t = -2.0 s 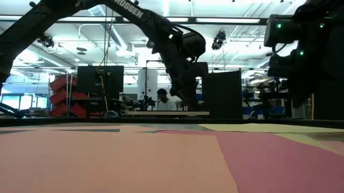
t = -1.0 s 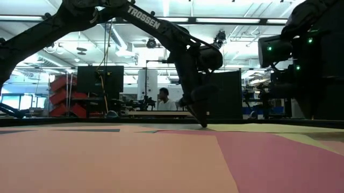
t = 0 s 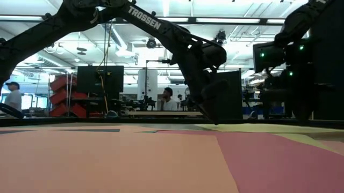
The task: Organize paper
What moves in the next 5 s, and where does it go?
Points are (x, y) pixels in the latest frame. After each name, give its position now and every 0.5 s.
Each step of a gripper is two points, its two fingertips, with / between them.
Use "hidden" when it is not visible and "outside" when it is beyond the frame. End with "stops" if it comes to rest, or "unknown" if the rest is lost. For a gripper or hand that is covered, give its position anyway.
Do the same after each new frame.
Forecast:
robot's left gripper: (216, 123)/(216, 123) (208, 114)/(208, 114) (184, 127)/(184, 127) (191, 126)/(191, 126) (201, 124)/(201, 124) (193, 113)/(193, 113) (190, 128)/(190, 128) (206, 125)/(206, 125) (205, 120)/(205, 120) (199, 136)/(199, 136) (210, 131)/(210, 131)
robot's right gripper: (301, 123)/(301, 123) (304, 116)/(304, 116) (313, 124)/(313, 124) (302, 128)/(302, 128) (298, 129)/(299, 129) (296, 124)/(296, 124) (315, 121)/(315, 121) (316, 131)/(316, 131) (317, 131)/(317, 131) (316, 131)/(316, 131) (311, 130)/(311, 130)

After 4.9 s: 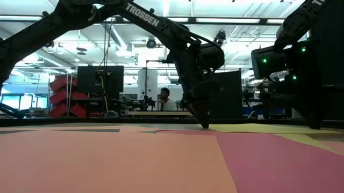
robot's left gripper: (207, 132)/(207, 132) (213, 128)/(213, 128) (209, 128)/(209, 128) (205, 119)/(205, 119) (204, 95)/(204, 95) (207, 91)/(207, 91) (201, 106)/(201, 106) (191, 106)/(191, 106) (193, 108)/(193, 108) (191, 63)/(191, 63) (180, 75)/(180, 75)
robot's right gripper: (314, 130)/(314, 130) (308, 130)/(308, 130) (315, 124)/(315, 124) (286, 113)/(286, 113) (279, 110)/(279, 110) (289, 137)/(289, 137) (281, 131)/(281, 131) (259, 100)/(259, 100) (237, 94)/(237, 94) (235, 126)/(235, 126) (241, 127)/(241, 127)

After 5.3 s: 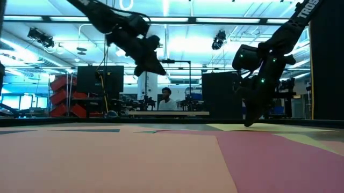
yellow paper sheets: (264, 127) (270, 127) (275, 127) (280, 127) (280, 127) (280, 127) (280, 127) (280, 127) (276, 126) stops
robot's left gripper: (164, 73)/(164, 73) (162, 81)/(162, 81) stops
robot's right gripper: (250, 130)/(250, 130) (259, 130)/(259, 130) (263, 123)/(263, 123) (263, 114)/(263, 114) (293, 119)/(293, 119) (342, 125)/(342, 125) (336, 124)/(336, 124) outside outside (340, 129)/(340, 129) (296, 118)/(296, 118)

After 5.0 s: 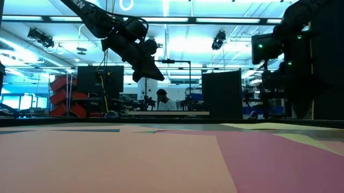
yellow paper sheets: (274, 126) (272, 125) (271, 128) (284, 129) (286, 129) (286, 129) (283, 128) (275, 128) (268, 127) stops
robot's right gripper: (296, 118)/(296, 118) (227, 126)/(227, 126) (226, 125)/(226, 125) (236, 102)/(236, 102) (303, 115)/(303, 115) (311, 122)/(311, 122) (307, 128)/(307, 128) (298, 128)/(298, 128) (282, 124)/(282, 124) (284, 120)/(284, 120) (260, 114)/(260, 114)

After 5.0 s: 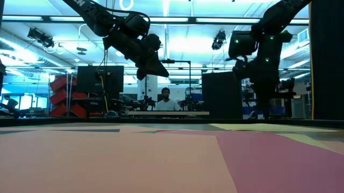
robot's right gripper: (260, 114)/(260, 114) (265, 125)/(265, 125) (280, 138)/(280, 138) (278, 138)/(278, 138) (275, 137)/(275, 137) (272, 137)/(272, 137) (273, 136)/(273, 136) (270, 129)/(270, 129) (274, 125)/(274, 125) (294, 127)/(294, 127) (292, 131)/(292, 131)

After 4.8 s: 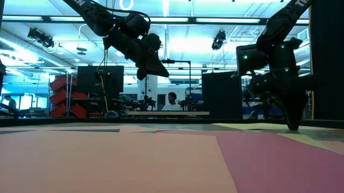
yellow paper sheets: (268, 126) (269, 126) (269, 126) (269, 126) (269, 126) (269, 126) (269, 126) (270, 126) (272, 126) (273, 126) (275, 126)
robot's right gripper: (293, 132)/(293, 132) (291, 131)/(291, 131) (291, 128)/(291, 128) (292, 125)/(292, 125) (214, 104)/(214, 104) (218, 128)/(218, 128) (232, 131)/(232, 131) (238, 132)/(238, 132) (240, 132)/(240, 132) (242, 131)/(242, 131) (237, 124)/(237, 124)

